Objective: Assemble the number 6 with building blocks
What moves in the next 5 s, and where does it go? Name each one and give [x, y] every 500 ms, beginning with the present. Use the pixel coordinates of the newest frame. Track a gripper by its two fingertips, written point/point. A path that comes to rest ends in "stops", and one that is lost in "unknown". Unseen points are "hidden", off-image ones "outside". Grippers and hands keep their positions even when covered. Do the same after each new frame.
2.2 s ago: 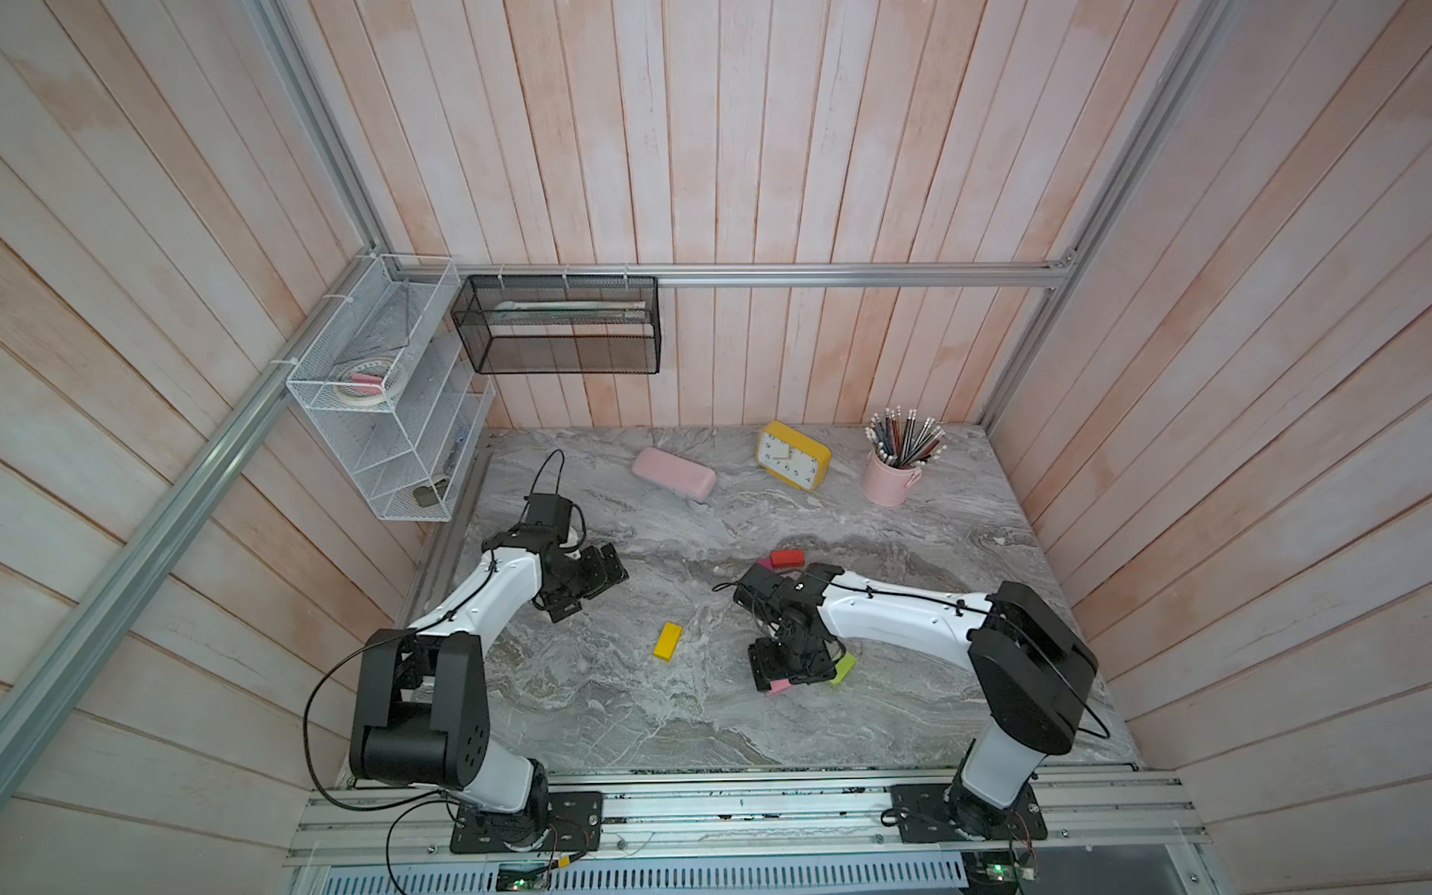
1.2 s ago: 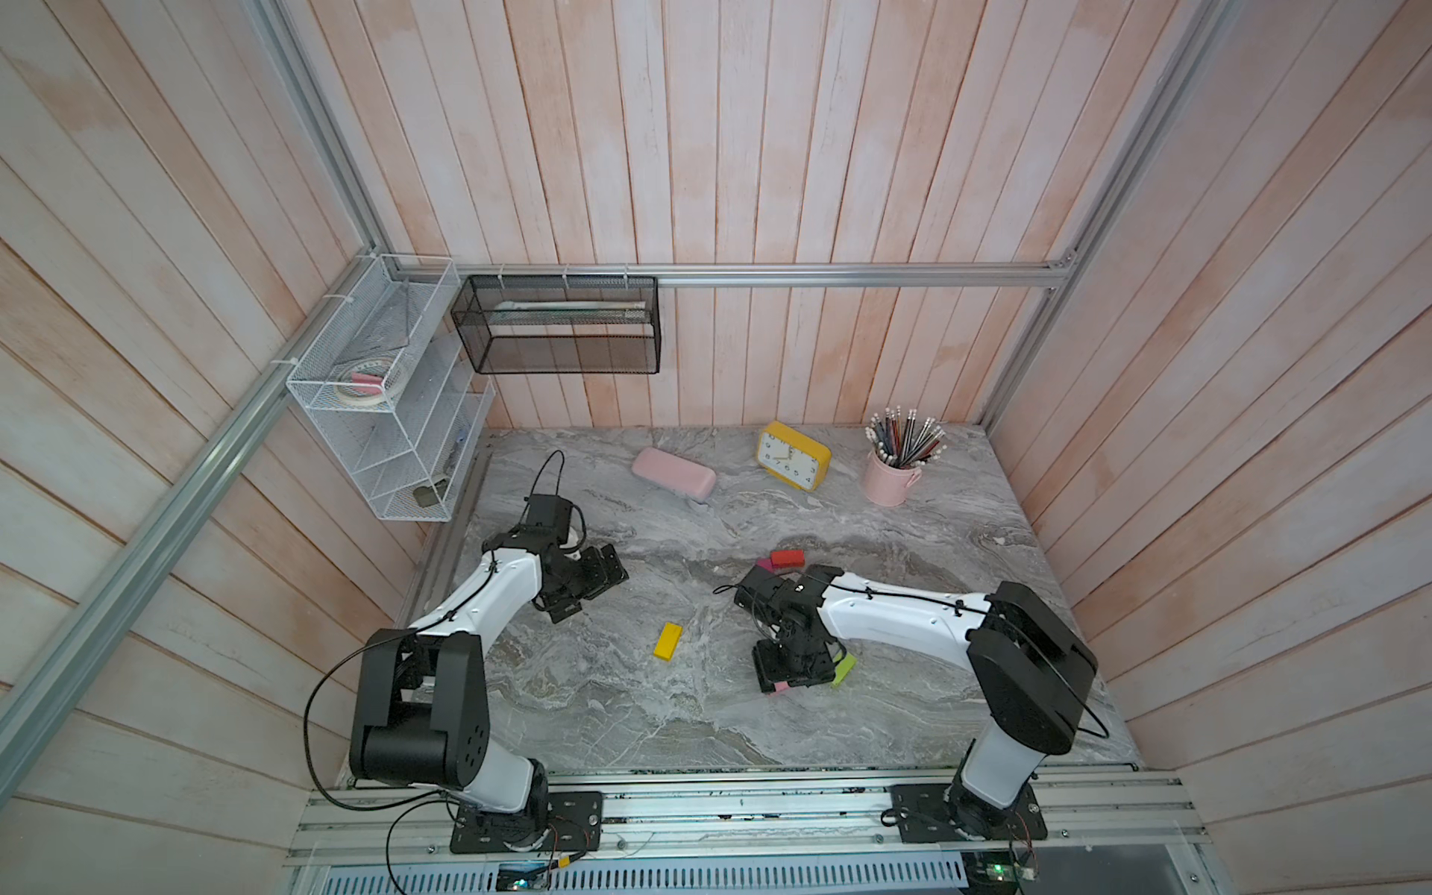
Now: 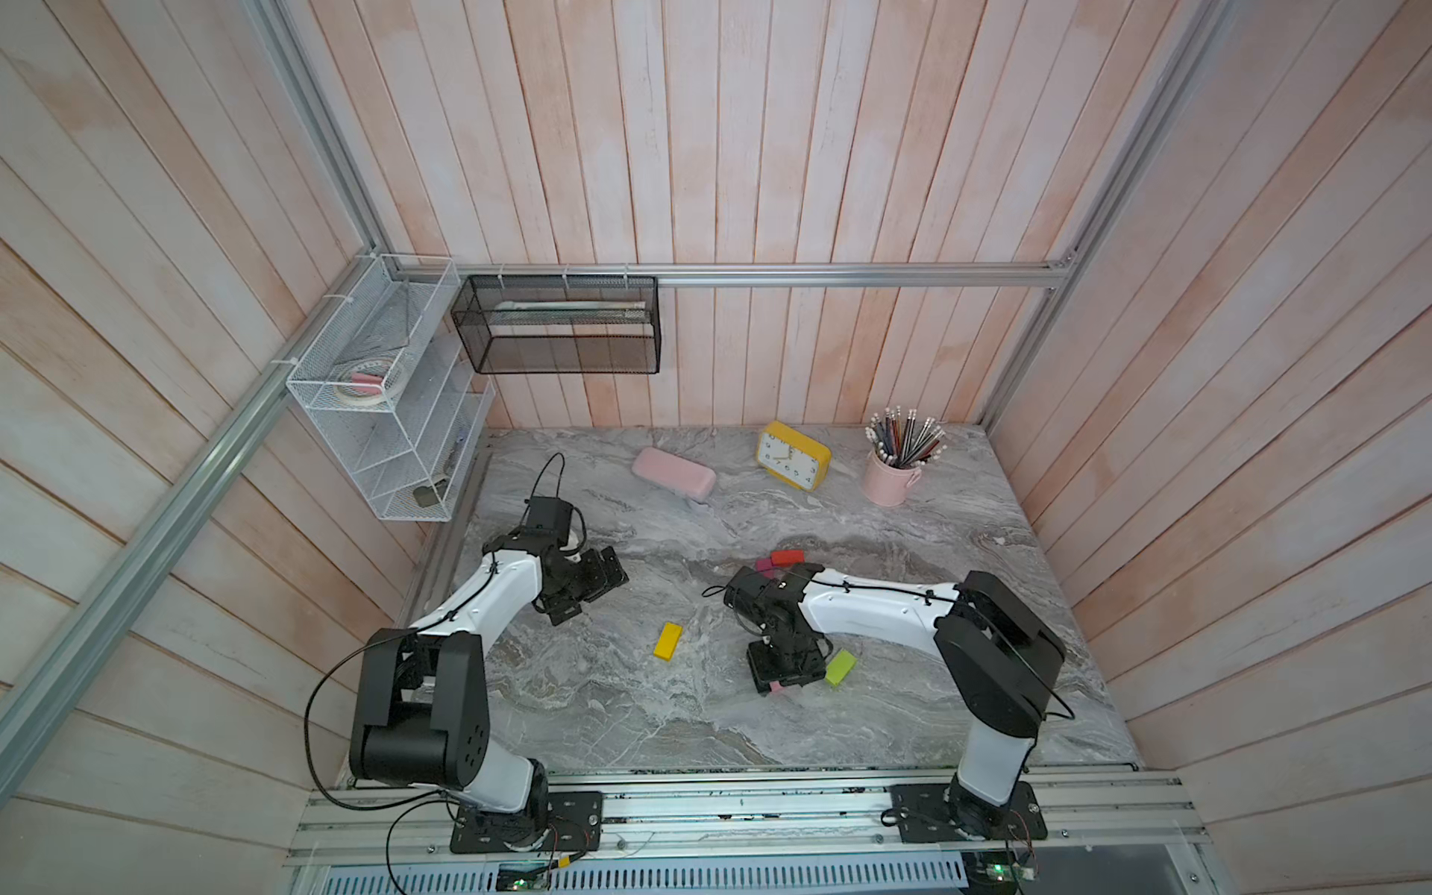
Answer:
pink block: [781, 678] [781, 657] [782, 643] [785, 637] stops
robot's right gripper: [763, 692]/[797, 684] [760, 664]/[794, 660] [763, 652]/[798, 649] [767, 641]/[801, 641] [766, 642]/[800, 642] [766, 638]/[800, 639] [757, 637]/[802, 640] [760, 633]/[809, 636] [781, 623]/[824, 631] [818, 666]/[855, 682] [827, 661]/[865, 682]

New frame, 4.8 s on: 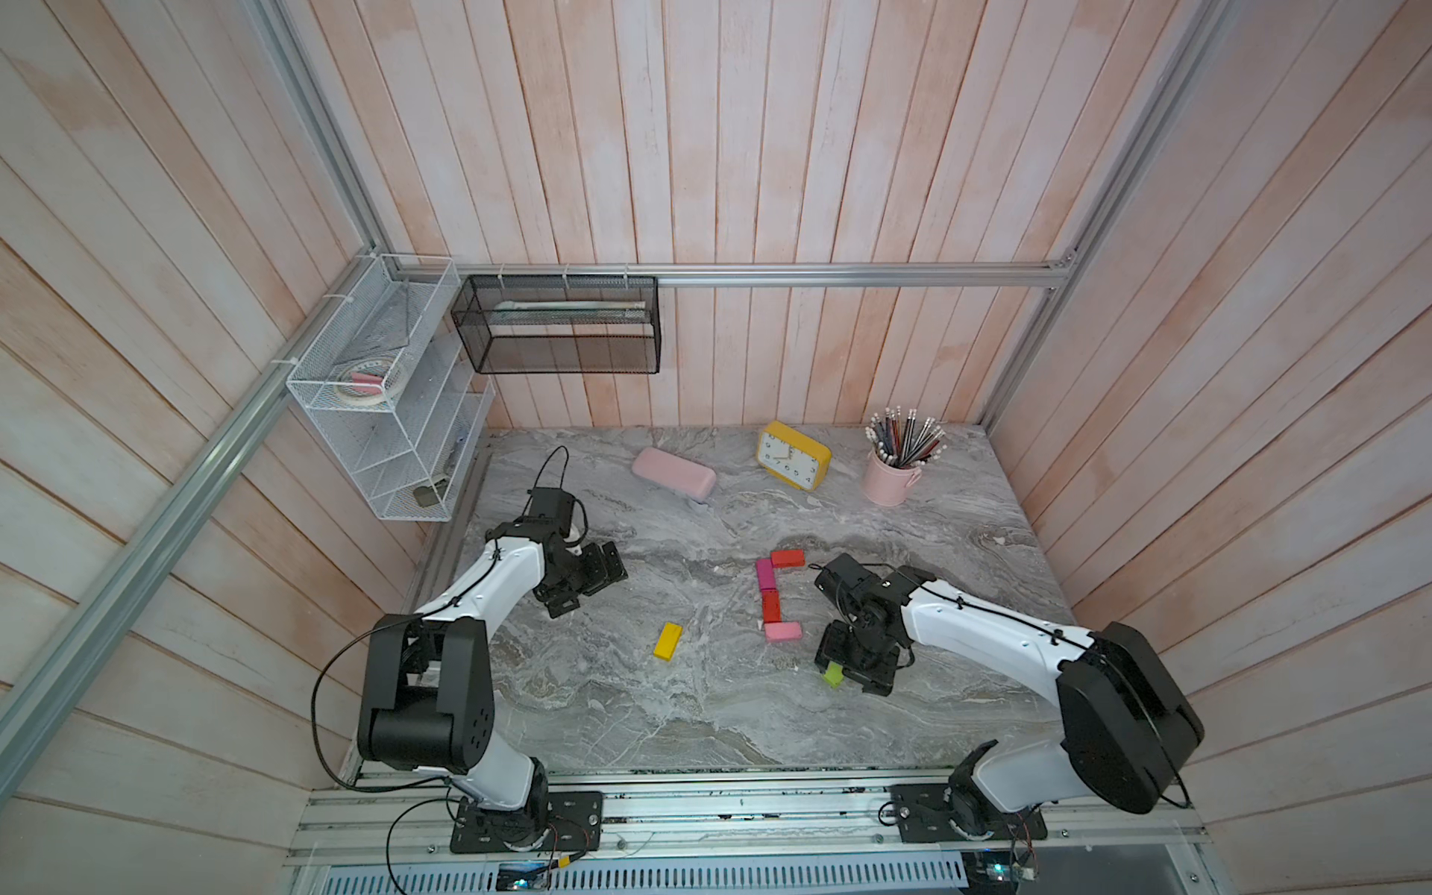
lime green block: [839, 667] [839, 667] [839, 667] [839, 667] [839, 667] [839, 668] [836, 650] [830, 608] [828, 598] [823, 606] [819, 616]
robot's left gripper: [581, 603]/[626, 576] [581, 603]/[626, 576] [581, 603]/[626, 576] [581, 602]/[627, 575] [582, 598]/[627, 573] [582, 600]/[628, 575] [580, 598]/[626, 575] [580, 589]/[626, 565] [581, 554]/[626, 532] [590, 539]/[637, 519] [597, 537]/[643, 516]
robot's right gripper: [824, 669]/[863, 688] [829, 658]/[866, 679] [824, 655]/[859, 674] [828, 651]/[859, 668] [830, 651]/[857, 667] [835, 654]/[855, 666] [839, 644]/[855, 653] [826, 595]/[842, 599] [818, 584]/[834, 586] [814, 595]/[831, 596] [808, 605]/[823, 606]

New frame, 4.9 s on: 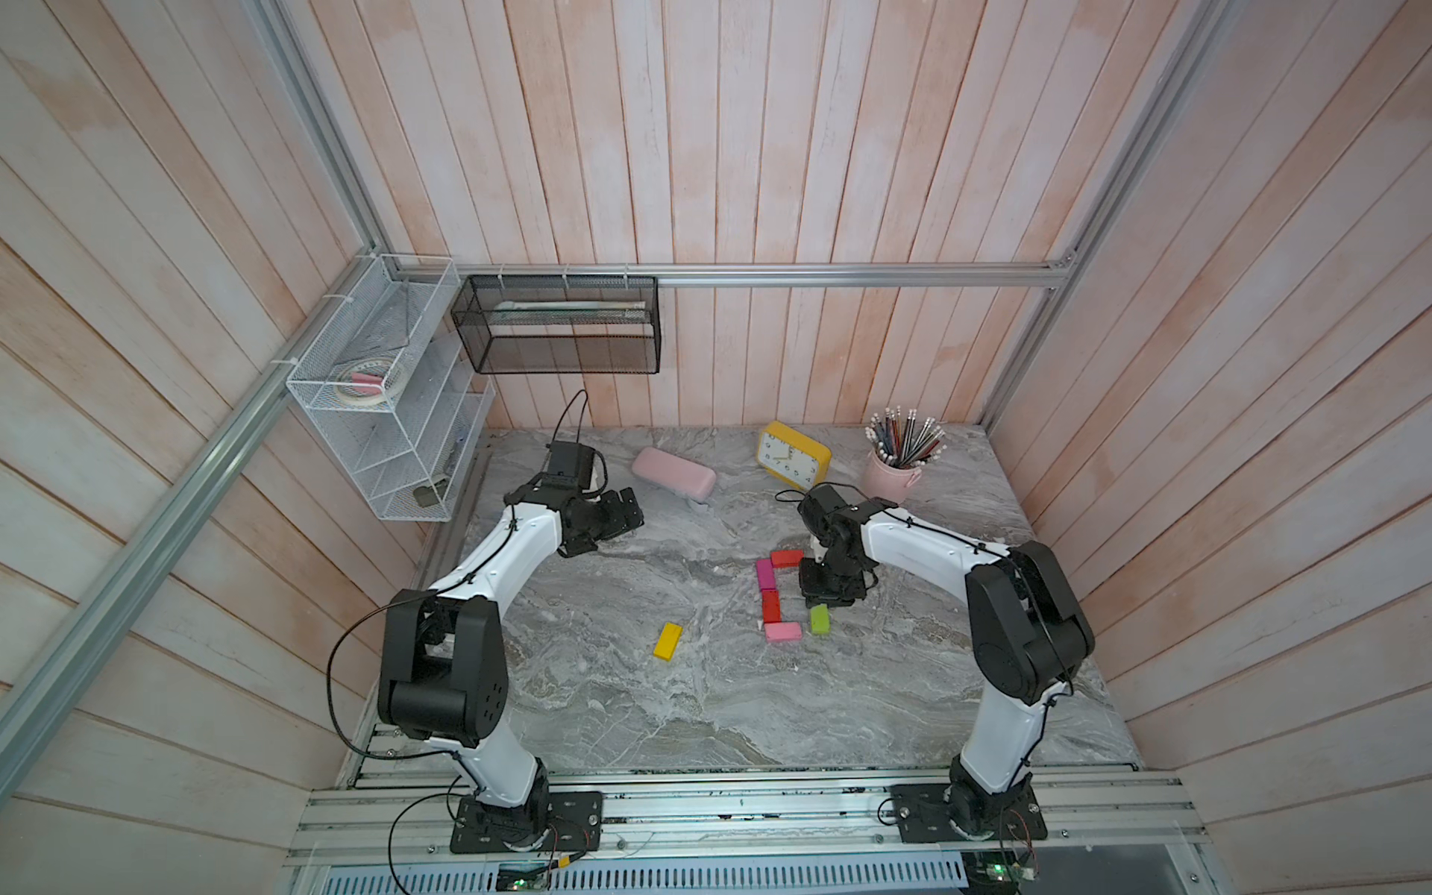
robot's left gripper: [596, 537]/[642, 516] [599, 537]/[644, 516] [600, 537]/[645, 516] [600, 538]/[645, 517] [600, 538]/[645, 517] [600, 539]/[645, 518] [599, 541]/[644, 520] [598, 548]/[643, 526] [611, 550]/[658, 531] [612, 550]/[659, 532] [614, 578]/[661, 558]

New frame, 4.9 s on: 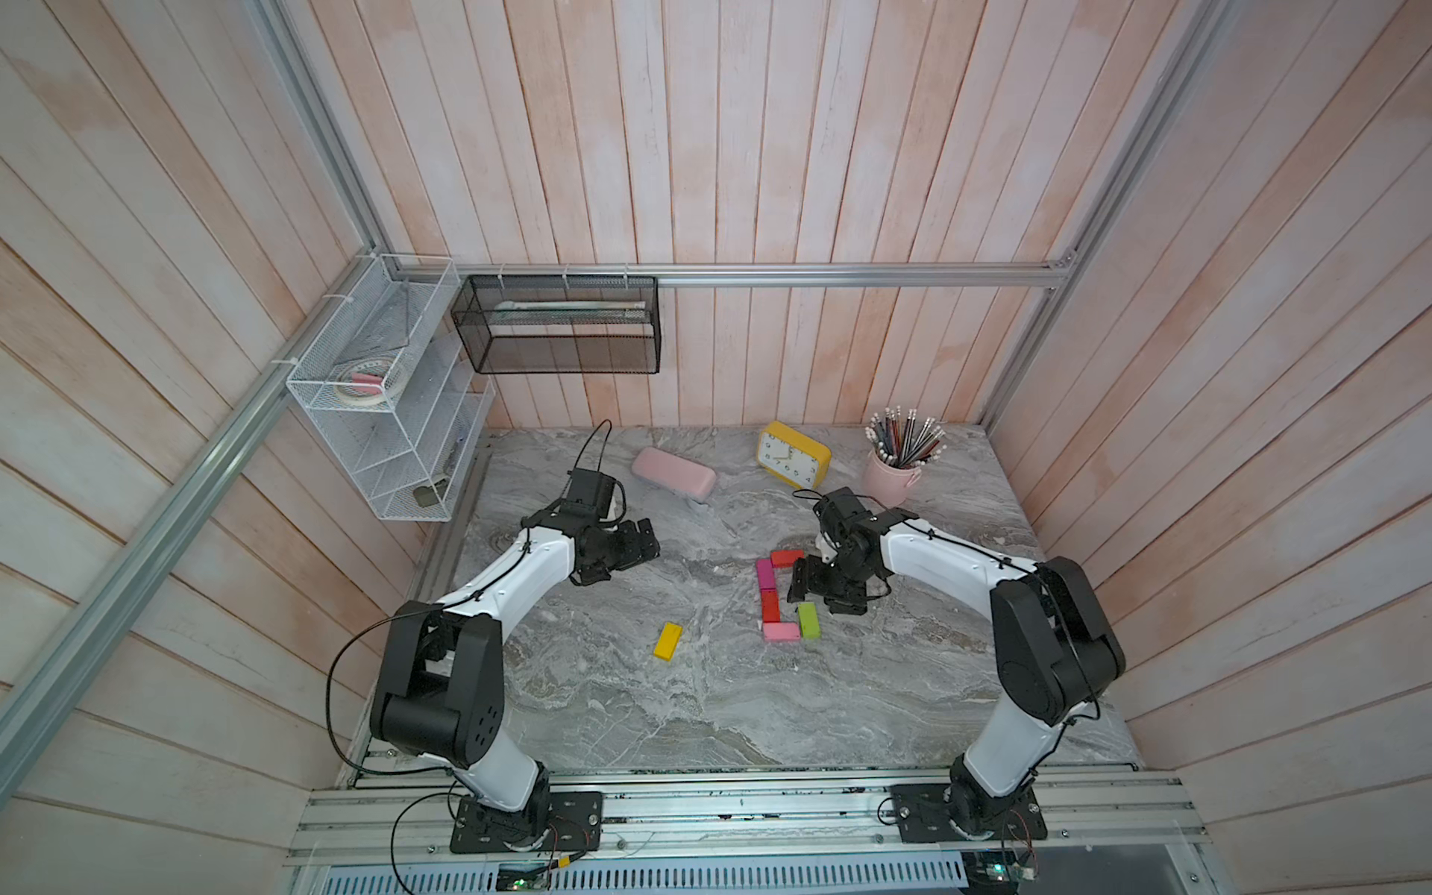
robot's left gripper: [612, 567]/[659, 548] [633, 592]/[679, 573] [633, 596]/[679, 576] [632, 596]/[679, 576] [624, 594]/[670, 571] [575, 597]/[617, 562] [546, 621]/[586, 580] [545, 625]/[583, 581] [543, 635]/[581, 590] stops
robot's right gripper: [789, 599]/[829, 610] [786, 600]/[824, 616] [782, 605]/[818, 623] [780, 606]/[816, 623] [788, 579]/[827, 590] [705, 583]/[744, 575] [679, 616]/[712, 589] [677, 640]/[705, 607] [662, 648]/[689, 615] [653, 648]/[680, 615] [654, 655]/[679, 623]

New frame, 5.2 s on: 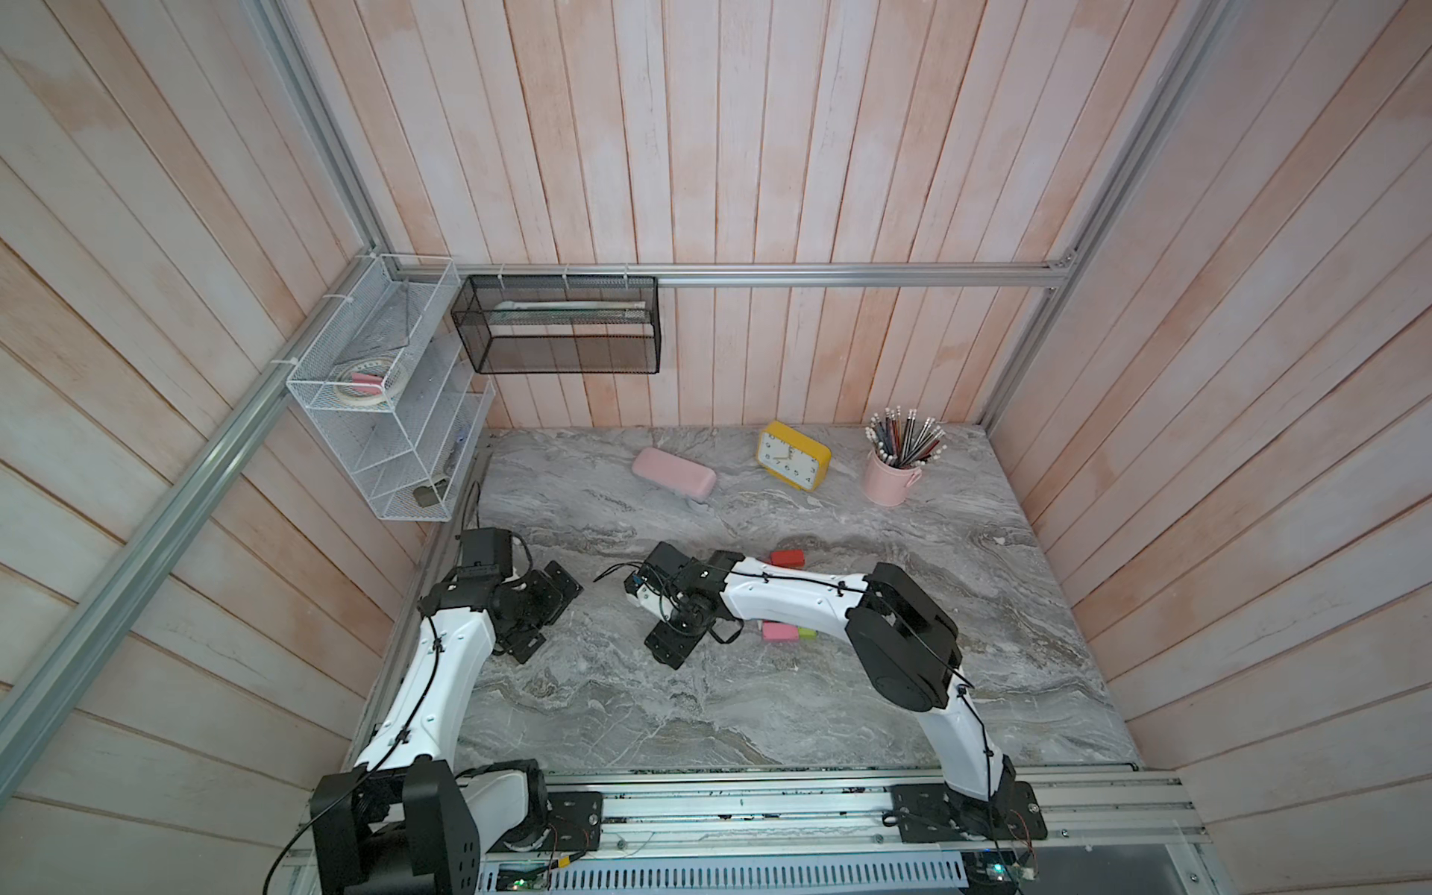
robot's left gripper: [545, 636]/[581, 589] [546, 634]/[581, 587] [545, 633]/[581, 587] [568, 601]/[610, 563] [581, 573]/[621, 537] [584, 564]/[623, 529] stops
robot's right gripper: [657, 659]/[682, 627] [655, 653]/[677, 624] [665, 647]/[687, 624] [704, 563]/[735, 555] [772, 582]/[804, 578] [776, 574]/[806, 573] [780, 587]/[810, 585] stops

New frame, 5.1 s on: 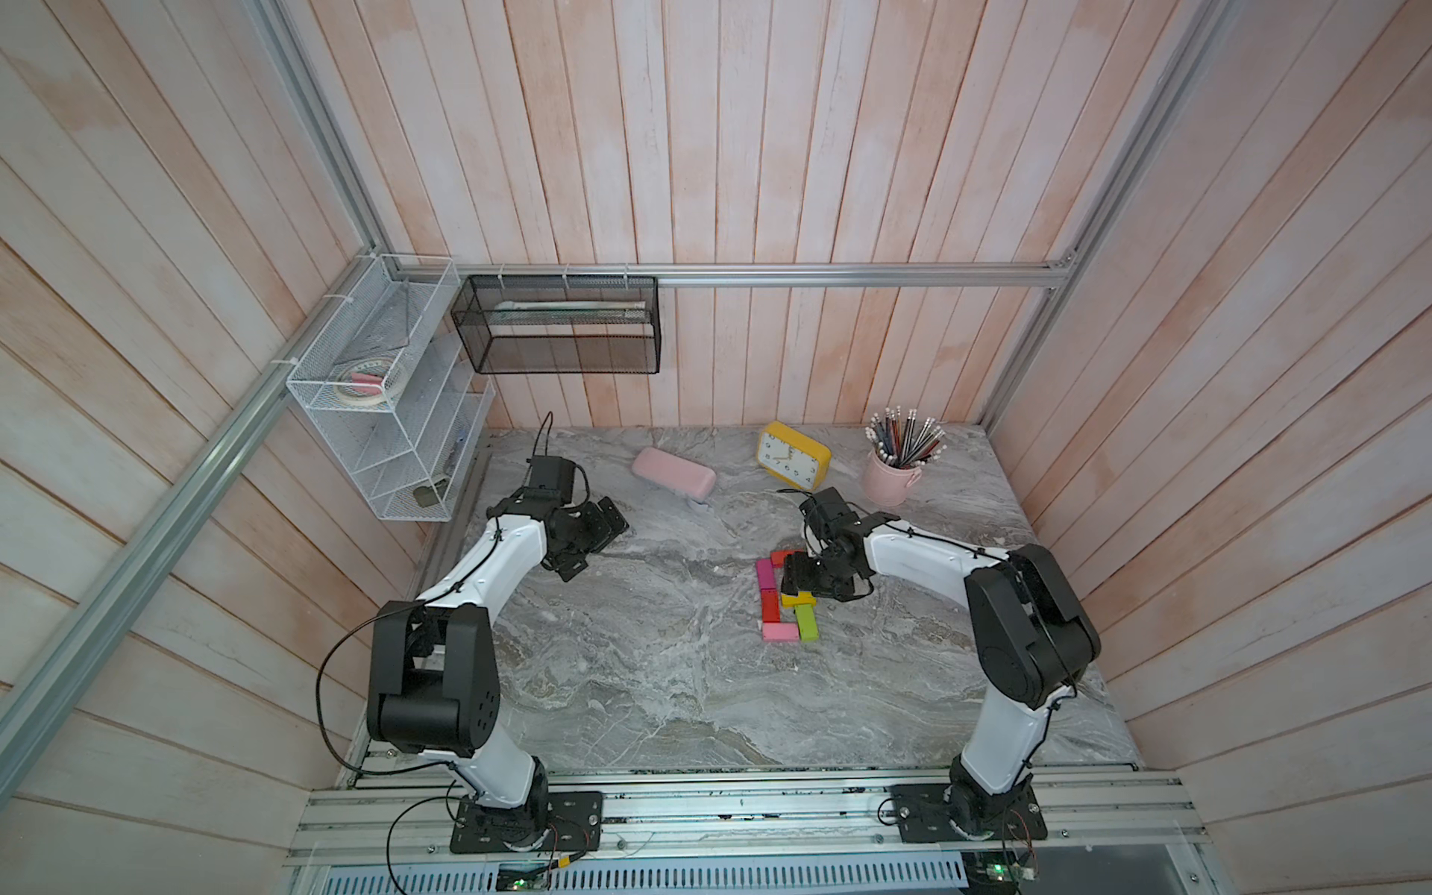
robot's left gripper: [588, 562]/[626, 526] [588, 562]/[626, 527] [588, 565]/[626, 530] [588, 569]/[627, 535] [589, 569]/[628, 534] [589, 568]/[628, 534] [590, 569]/[629, 535] [619, 573]/[658, 541] stops
robot's right gripper: [783, 589]/[817, 592] [779, 587]/[811, 594] [779, 586]/[811, 594] [794, 594]/[826, 606] [790, 604]/[820, 624] [787, 605]/[815, 626] [798, 597]/[827, 618] [797, 514]/[823, 532] [763, 500]/[790, 513] [755, 519]/[782, 531] [754, 535]/[782, 547]

